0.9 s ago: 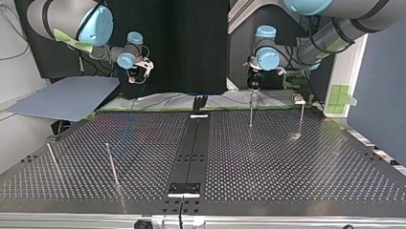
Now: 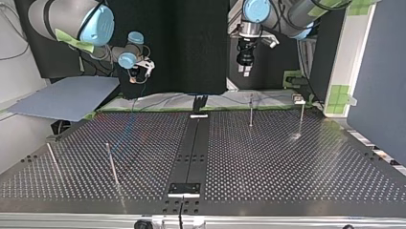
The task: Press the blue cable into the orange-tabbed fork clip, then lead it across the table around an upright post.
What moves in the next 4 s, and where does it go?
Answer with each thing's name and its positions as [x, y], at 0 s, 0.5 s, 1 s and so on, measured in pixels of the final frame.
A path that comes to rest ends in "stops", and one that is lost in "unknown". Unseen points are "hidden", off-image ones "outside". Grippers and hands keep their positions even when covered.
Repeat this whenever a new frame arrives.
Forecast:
robot's left gripper: [244, 74] [243, 55] [236, 56] [241, 61] stops

